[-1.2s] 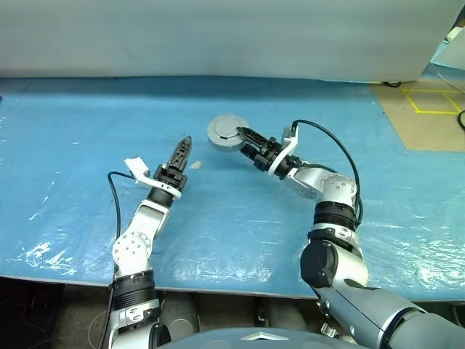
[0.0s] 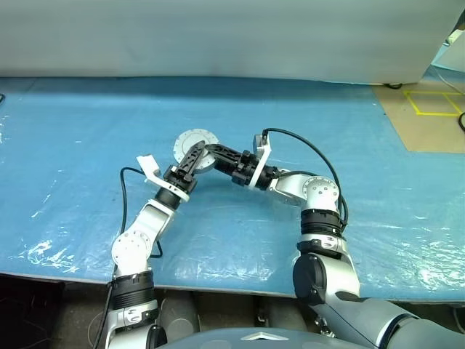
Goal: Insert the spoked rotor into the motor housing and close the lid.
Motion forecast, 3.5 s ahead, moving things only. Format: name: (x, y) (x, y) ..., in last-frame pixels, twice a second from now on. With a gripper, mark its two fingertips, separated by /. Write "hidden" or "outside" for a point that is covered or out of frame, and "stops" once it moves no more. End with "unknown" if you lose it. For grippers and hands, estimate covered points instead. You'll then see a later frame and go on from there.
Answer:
round gray motor housing: (197, 151) (196, 143) (186, 144) (141, 151) (135, 156) (127, 160) (124, 163) (124, 163)
left gripper: (203, 141)/(198, 155) (203, 134)/(199, 148) (190, 134)/(187, 148) (142, 141)/(144, 155) (136, 145)/(138, 159) (111, 141)/(115, 161) (122, 136)/(116, 150) (182, 140)/(156, 133)
right gripper: (206, 146)/(203, 158) (206, 139)/(203, 151) (219, 118)/(221, 139) (214, 117)/(217, 137) (211, 121)/(214, 139) (211, 123)/(217, 138) (222, 131)/(234, 134) (235, 142)/(254, 132)

